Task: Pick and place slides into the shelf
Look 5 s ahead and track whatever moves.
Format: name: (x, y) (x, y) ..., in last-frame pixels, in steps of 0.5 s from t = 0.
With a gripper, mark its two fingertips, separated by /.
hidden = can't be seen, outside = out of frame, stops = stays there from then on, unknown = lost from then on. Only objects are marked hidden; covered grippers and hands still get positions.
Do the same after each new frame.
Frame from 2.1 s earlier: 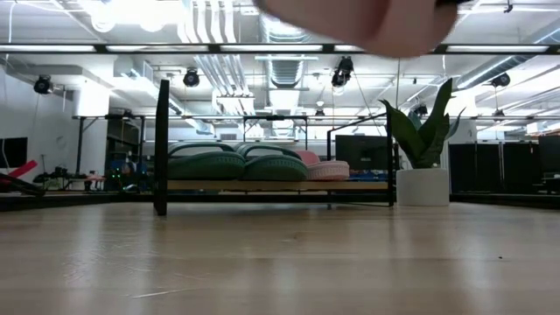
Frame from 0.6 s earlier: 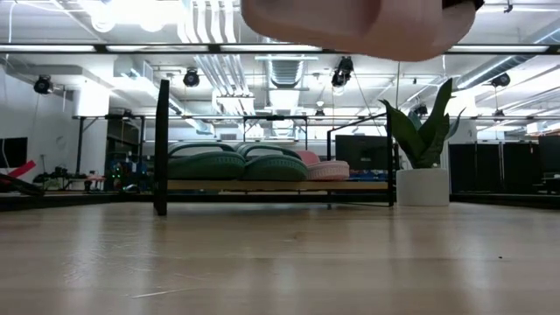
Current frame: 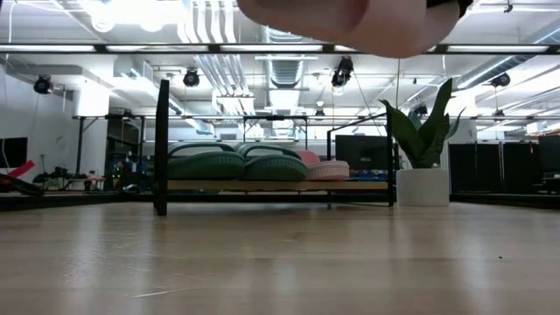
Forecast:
robot's right gripper: (420, 8)/(418, 10) (419, 13)/(417, 16) outside outside outside outside outside outside outside outside outside

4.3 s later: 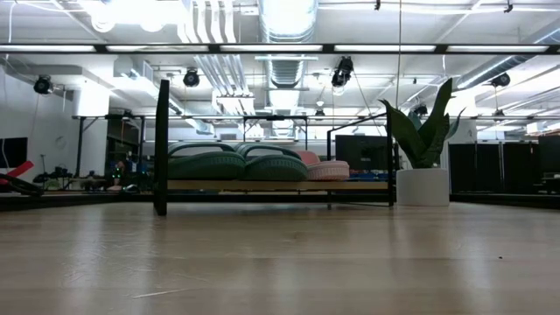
pink slide sandal: hidden hidden hidden (411, 2) (413, 0) (356, 12) (342, 14) (350, 9) (358, 3) (358, 2) (386, 10)
robot's left gripper: outside outside outside outside outside outside (334, 8)/(334, 8) outside outside outside outside
robot's right gripper: outside outside outside outside outside outside (427, 5)/outside outside outside outside outside

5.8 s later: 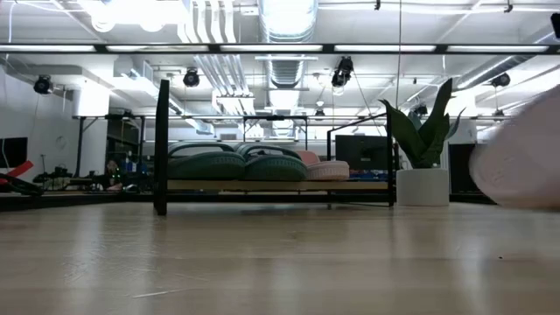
pink slide sandal: (536, 152) hidden hidden hidden hidden hidden hidden hidden hidden hidden (417, 40)
robot's left gripper: outside outside outside outside outside outside outside outside (332, 7)/(333, 6) outside outside
robot's right gripper: outside outside outside outside outside outside outside outside outside outside (394, 21)/(394, 21)

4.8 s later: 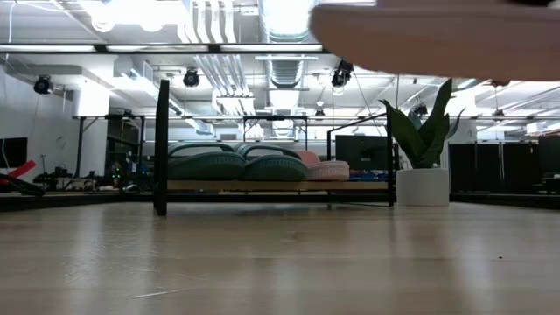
pink slide sandal: (455, 37) (361, 44) (339, 107) (347, 120) (349, 130) (345, 153) (353, 163) (355, 165) (359, 167) (364, 167) (369, 168)
black-framed wooden shoe rack: (275, 173) (275, 173) (275, 173) (275, 173) (275, 173) (277, 173) (278, 173) (278, 173) (280, 173) (285, 173) (290, 173)
robot's left gripper: outside outside outside (211, 12)/(206, 14) (210, 8)/(206, 9) (210, 9)/(206, 9) (210, 9)/(206, 9) (210, 9)/(206, 9) (210, 9)/(206, 9) (213, 5)/(209, 5) outside
robot's right gripper: (443, 15)/(442, 15) (358, 36)/(358, 36) (340, 92)/(340, 92) (347, 103)/(347, 103) (350, 115)/(350, 114) (344, 141)/(344, 141) (352, 150)/(352, 150) (345, 153)/(345, 152) (343, 156)/(344, 154) (343, 147)/(346, 138) (342, 15)/(344, 16)

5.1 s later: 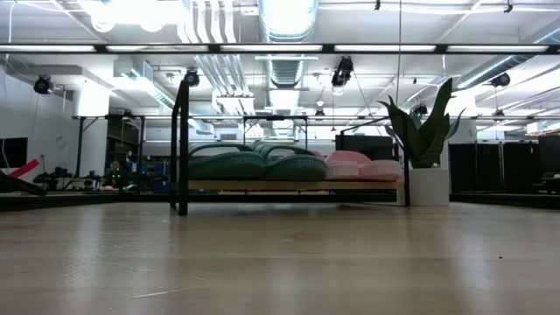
robot's left gripper: outside outside (170, 18)/(170, 18) (137, 41)/(137, 41) (128, 67)/(128, 67) (129, 60)/(129, 60) (128, 70)/(128, 70) (127, 74)/(127, 74) stops
robot's right gripper: outside outside outside outside outside (432, 50)/(431, 50) (413, 76)/(413, 76) (436, 81)/(436, 81) (436, 88)/(436, 88) stops

